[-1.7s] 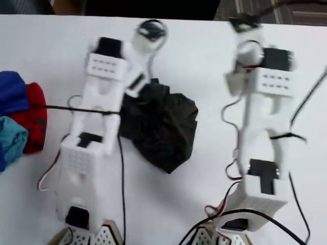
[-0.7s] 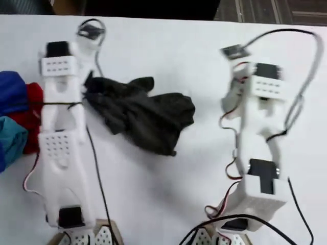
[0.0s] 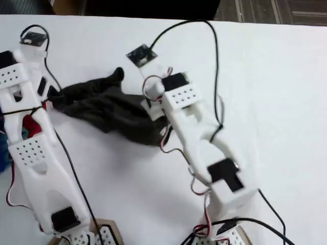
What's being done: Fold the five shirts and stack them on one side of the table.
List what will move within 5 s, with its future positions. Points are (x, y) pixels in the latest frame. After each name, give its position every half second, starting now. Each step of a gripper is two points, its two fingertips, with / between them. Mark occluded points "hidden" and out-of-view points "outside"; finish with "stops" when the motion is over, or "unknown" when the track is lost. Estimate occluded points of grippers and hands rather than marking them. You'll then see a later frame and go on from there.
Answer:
dark olive T-shirt: (122, 110) (122, 110) (122, 110) (122, 110) (122, 110) (122, 110) (123, 109) (145, 107) (164, 113) (166, 118) (166, 118)
left gripper: (59, 100)/(56, 102) (59, 100)/(56, 102) (59, 100)/(56, 102) (60, 101)/(57, 102) (60, 101)/(57, 102) (60, 101)/(57, 102) (60, 101)/(57, 102) (72, 105)/(59, 105) (103, 104)/(84, 102) (125, 103)/(109, 99) (138, 103)/(124, 99)
right gripper: (156, 116)/(168, 110) (152, 113)/(165, 107) (148, 109)/(162, 103) (145, 105)/(159, 100) (145, 105)/(158, 99) (147, 103)/(154, 100) (148, 96)/(152, 94) (185, 98)/(189, 97) (217, 118)/(224, 117) (222, 130)/(231, 128) (221, 132)/(231, 130)

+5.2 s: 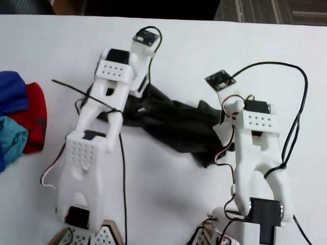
dark olive T-shirt: (166, 118) (166, 118) (166, 118) (162, 114) (154, 114) (152, 116) (152, 116) (152, 117) (150, 120) (147, 125) (145, 127)
left gripper: (141, 103)/(127, 99) (142, 104)/(130, 100) (135, 97)/(131, 96) (110, 87)/(106, 87) (89, 118)/(85, 118) (74, 127)/(71, 128) (73, 124)/(70, 125) (72, 122)/(69, 123) stops
right gripper: (221, 133)/(230, 131) (221, 133)/(230, 131) (221, 133)/(230, 131) (223, 121)/(229, 120) (199, 121)/(212, 117) (196, 104)/(209, 101) (192, 104)/(201, 102) (189, 104)/(194, 103) (190, 114)/(194, 113) (199, 138)/(204, 136) (198, 146)/(202, 144)

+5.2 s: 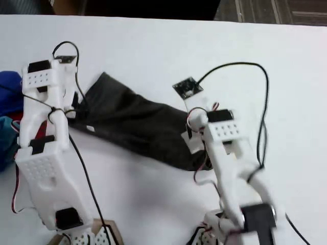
right gripper: (194, 144)/(199, 142) (195, 148)/(204, 145) (198, 146)/(206, 143) (197, 146)/(204, 144) (197, 147)/(203, 145) (196, 147)/(202, 145) (196, 147)/(202, 145) (200, 145)/(204, 144) (215, 127)/(219, 126) (210, 134)/(215, 133) (205, 141)/(212, 139)

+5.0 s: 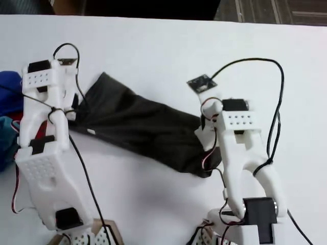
dark olive T-shirt: (147, 128) (147, 128) (148, 126) (162, 114) (138, 120) (85, 139) (91, 148) (95, 153) (95, 152) (97, 151) (140, 130)
left gripper: (72, 121)/(68, 122) (72, 121)/(68, 122) (76, 114)/(73, 115) (73, 92)/(68, 93) (49, 79)/(44, 80) (18, 73)/(12, 74) (31, 69)/(25, 70) (34, 97)/(28, 99) (29, 102)/(24, 103) (29, 104)/(24, 105) (59, 115)/(54, 115)
right gripper: (205, 141)/(212, 139) (206, 141)/(211, 139) (208, 131)/(213, 129) (229, 88)/(234, 86) (273, 77)/(277, 81) (326, 96)/(326, 109) (224, 97)/(236, 94) (153, 144)/(167, 134) (134, 145)/(143, 137) (134, 140)/(139, 136) (185, 103)/(189, 101)

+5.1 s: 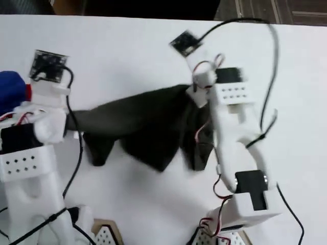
dark olive T-shirt: (150, 125) (155, 121) (155, 122) (155, 122) (155, 121) (155, 118) (160, 116) (165, 127) (173, 152) (177, 163) (176, 133)
left gripper: (66, 118)/(61, 117) (73, 113)/(68, 112) (74, 110)/(68, 109) (71, 110)/(66, 109) (67, 111)/(62, 110) (70, 111)/(65, 110) (62, 99)/(56, 98) (36, 88)/(29, 88) (21, 103)/(13, 104) (24, 105)/(16, 106) (56, 75)/(50, 74)
right gripper: (197, 94)/(202, 92) (187, 106)/(196, 102) (166, 146)/(177, 138) (159, 162)/(167, 155) (164, 153)/(168, 150) (186, 124)/(191, 121) (231, 92)/(238, 89) (280, 91)/(291, 87) (311, 127)/(322, 125) (311, 148)/(317, 147) (264, 50)/(276, 45)

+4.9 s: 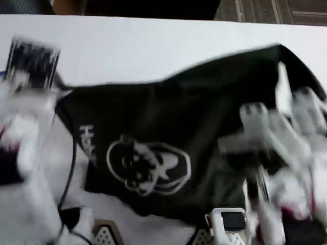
dark olive T-shirt: (175, 138) (178, 117) (176, 117) (173, 133) (172, 140) (171, 145) (170, 150) (170, 151) (170, 152) (168, 152) (167, 153)
left gripper: (50, 80)/(43, 79) (80, 57)/(75, 55) (85, 57)/(81, 56) (94, 87)/(91, 86) (95, 111)/(92, 110) (94, 134)/(91, 133) (93, 157)/(89, 155) (92, 164)/(89, 163) (100, 174)/(85, 165) (102, 143)/(85, 140) (103, 119)/(85, 119)
right gripper: (267, 56)/(279, 50) (251, 29)/(260, 25) (237, 40)/(244, 38) (233, 73)/(238, 72) (232, 104)/(236, 103) (231, 133)/(235, 134) (230, 163)/(235, 164) (228, 169)/(232, 171) (232, 166)/(242, 169) (225, 146)/(237, 146) (220, 130)/(234, 128)

